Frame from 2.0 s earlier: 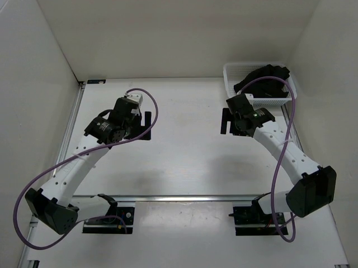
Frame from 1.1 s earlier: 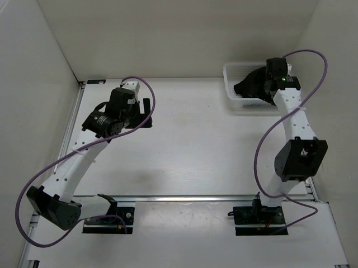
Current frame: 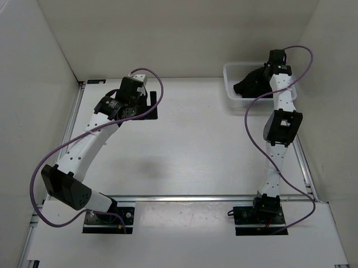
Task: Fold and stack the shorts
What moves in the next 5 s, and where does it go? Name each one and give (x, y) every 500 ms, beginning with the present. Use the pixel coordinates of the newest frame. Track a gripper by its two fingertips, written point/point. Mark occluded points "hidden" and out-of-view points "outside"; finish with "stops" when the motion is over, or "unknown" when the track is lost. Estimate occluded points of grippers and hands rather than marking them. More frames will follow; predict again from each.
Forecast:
black shorts: (260, 83) (249, 75) (203, 153) (199, 161) (195, 165) (183, 121) (169, 116) (170, 141) (170, 142) (175, 138) (188, 137)
robot's left gripper: (137, 115)/(156, 114) (129, 105)/(148, 101) (124, 118)/(141, 113) (154, 171)/(172, 168) (165, 170)/(165, 170) (155, 116)/(155, 116) (165, 115)/(172, 116) (146, 134)/(151, 133) (129, 167)/(140, 158) (131, 158)/(143, 148) (131, 147)/(144, 138)
robot's right gripper: (260, 84)/(260, 84) (248, 40)/(248, 40) (211, 137)/(229, 135) (207, 162)/(226, 163) (195, 160)/(200, 160) (201, 97)/(201, 97) (222, 99)/(227, 99) (229, 143)/(230, 143) (181, 188)/(196, 185) (199, 183)/(199, 183) (217, 156)/(234, 162)

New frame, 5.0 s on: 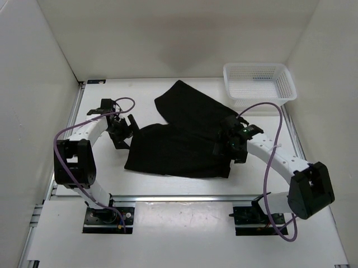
black shorts: (188, 137) (188, 137) (188, 136) (189, 134) (188, 132) (185, 130) (190, 134) (187, 133) (185, 127) (194, 124) (199, 123)
robot's left gripper: (131, 147)/(144, 138) (129, 166)/(141, 156) (132, 172)/(138, 167) (133, 158)/(133, 158) (131, 152)/(131, 152) (131, 152)/(131, 152) (127, 149)/(127, 149) (124, 137)/(124, 137) (146, 96)/(146, 96) (165, 88)/(165, 88) (158, 90)/(172, 85)
robot's right gripper: (217, 156)/(234, 162) (223, 176)/(233, 185) (218, 176)/(228, 187) (224, 170)/(224, 170) (215, 168)/(223, 177) (216, 170)/(216, 170) (229, 170)/(229, 170) (237, 166)/(237, 166) (240, 142)/(240, 142) (250, 135)/(250, 135) (244, 123)/(259, 135)

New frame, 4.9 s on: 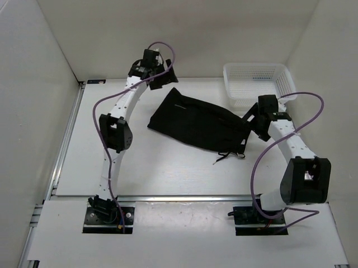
black shorts: (199, 123) (198, 123) (197, 122) (183, 136) (175, 144) (175, 144) (176, 142) (176, 142) (174, 142) (183, 139) (183, 136)
robot's left gripper: (162, 87)/(176, 81) (144, 115)/(157, 108) (155, 118)/(155, 118) (134, 132)/(134, 132) (126, 147)/(135, 141) (128, 132)/(135, 128) (129, 127)/(139, 123) (128, 131)/(138, 126) (120, 131)/(130, 125) (122, 134)/(132, 129) (128, 137)/(138, 132)
robot's right gripper: (245, 124)/(259, 136) (240, 139)/(253, 152) (240, 142)/(240, 142) (231, 147)/(233, 147) (230, 142)/(230, 142) (221, 132)/(221, 132) (219, 119)/(234, 123) (223, 146)/(238, 153) (223, 148)/(223, 148) (231, 135)/(231, 135) (225, 119)/(225, 119)

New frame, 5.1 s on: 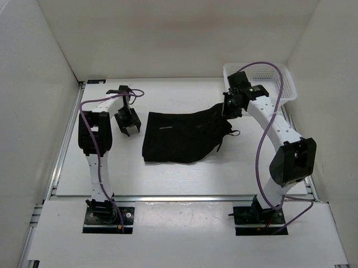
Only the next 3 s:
black shorts: (182, 135) (170, 138) (163, 139) (160, 140) stops
robot's left gripper: (129, 136)/(138, 131) (137, 135)/(142, 132) (139, 135)/(143, 133) (134, 136)/(148, 129) (101, 124)/(115, 114) (134, 137)/(137, 136) (123, 125)/(139, 119)
robot's right gripper: (223, 118)/(223, 118) (185, 112)/(185, 112) (163, 123)/(163, 123) (144, 129)/(151, 127) (154, 130)/(160, 128) (200, 145)/(216, 144) (223, 137)/(244, 140)

